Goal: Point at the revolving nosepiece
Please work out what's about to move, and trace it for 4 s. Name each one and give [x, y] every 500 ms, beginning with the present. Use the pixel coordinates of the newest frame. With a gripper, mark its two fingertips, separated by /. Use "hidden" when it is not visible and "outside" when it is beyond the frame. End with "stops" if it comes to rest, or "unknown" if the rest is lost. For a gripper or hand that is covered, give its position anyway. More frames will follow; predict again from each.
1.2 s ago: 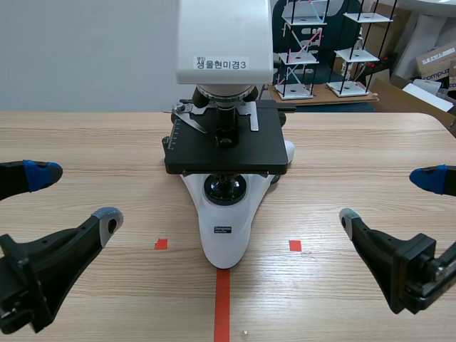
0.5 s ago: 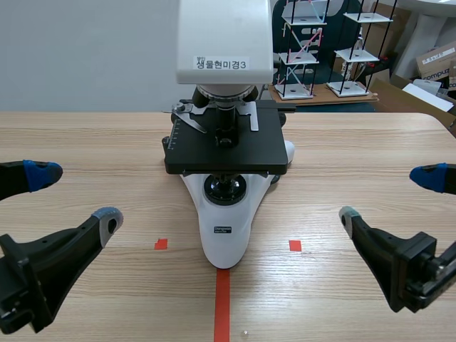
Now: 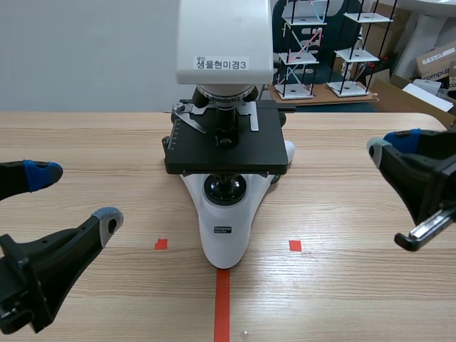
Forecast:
right gripper: [385, 139]/[370, 143] [324, 97]/[314, 96] [312, 99]/[303, 98] [303, 100]/[295, 99] stops

